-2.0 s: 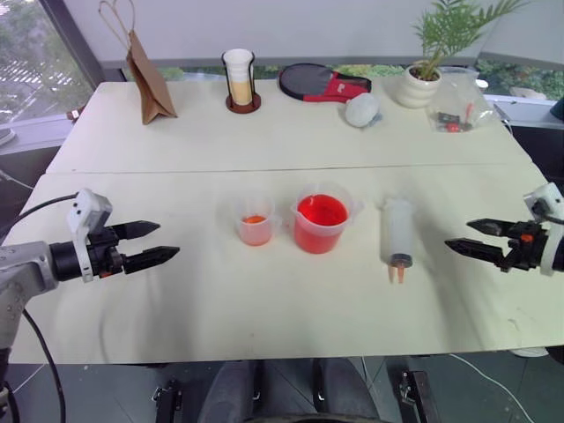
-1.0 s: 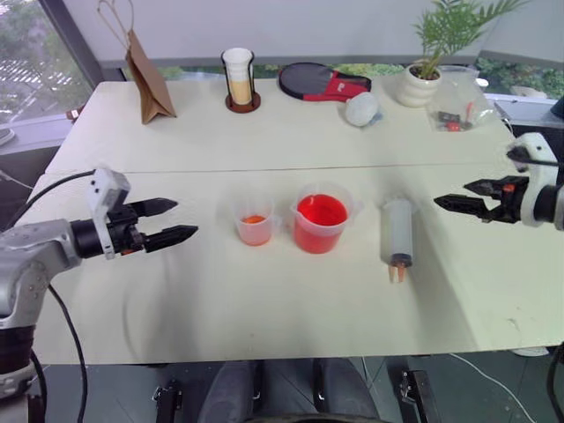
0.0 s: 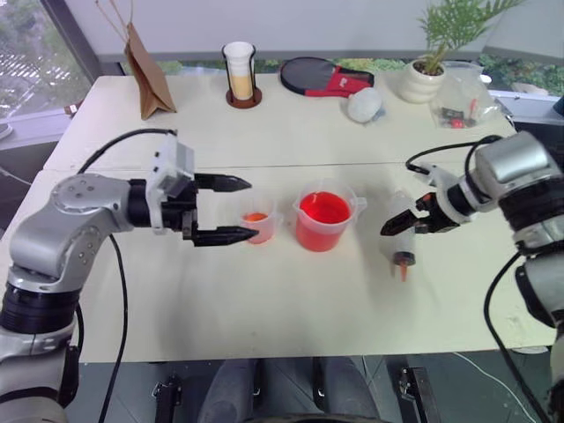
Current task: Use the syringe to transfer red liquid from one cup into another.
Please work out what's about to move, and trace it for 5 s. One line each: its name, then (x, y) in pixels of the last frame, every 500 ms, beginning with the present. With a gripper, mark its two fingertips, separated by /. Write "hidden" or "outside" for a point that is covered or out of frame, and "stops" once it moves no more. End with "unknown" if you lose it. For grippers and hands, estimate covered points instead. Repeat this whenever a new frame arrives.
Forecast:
clear syringe with orange tip: (403, 232) (385, 164) (350, 98) (332, 152) (330, 159) (328, 165) (329, 162) (332, 154) (337, 146) (289, 121) (249, 130)
left gripper: (252, 185)/(259, 233) (247, 175)/(254, 218) (240, 134)/(249, 176) (263, 111)/(271, 152) (296, 110)/(299, 136) (328, 109)/(327, 120) (319, 105)/(318, 120) (291, 100)/(295, 125) (249, 115)/(254, 145) (222, 109)/(233, 137) (206, 97)/(221, 125)
right gripper: (380, 234)/(401, 229) (369, 162)/(388, 160) (335, 102)/(354, 94) (315, 165)/(334, 152) (313, 171)/(333, 158) (311, 178)/(331, 164) (312, 176)/(332, 163) (314, 172)/(334, 160) (318, 167)/(338, 156) (271, 145)/(294, 132) (234, 151)/(256, 137)

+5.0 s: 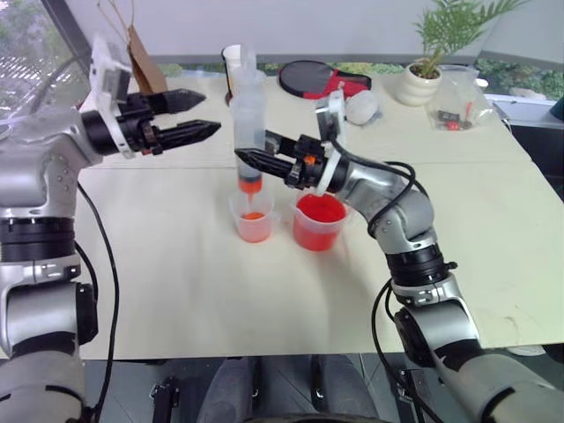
clear syringe with orange tip: (249, 130) (249, 138) (245, 144) (246, 152) (244, 155) (245, 159) (246, 168) (247, 158) (293, 132) (416, 114) (434, 198)
left gripper: (206, 97)/(221, 125) (235, 56)/(238, 93) (211, 69)/(227, 101) (210, 53)/(222, 88) (244, 70)/(244, 97) (247, 89)/(244, 100) (249, 111)/(244, 119) (232, 113)/(233, 128) (217, 117)/(224, 143) (240, 144)/(250, 172) (257, 166)/(266, 194)
right gripper: (234, 151)/(256, 137) (233, 159)/(254, 144) (230, 165)/(250, 150) (232, 171)/(251, 156) (231, 175)/(250, 160) (232, 177)/(251, 161) (233, 183)/(251, 166) (234, 171)/(253, 153) (280, 142)/(300, 128) (402, 112)/(421, 109) (419, 194)/(435, 194)

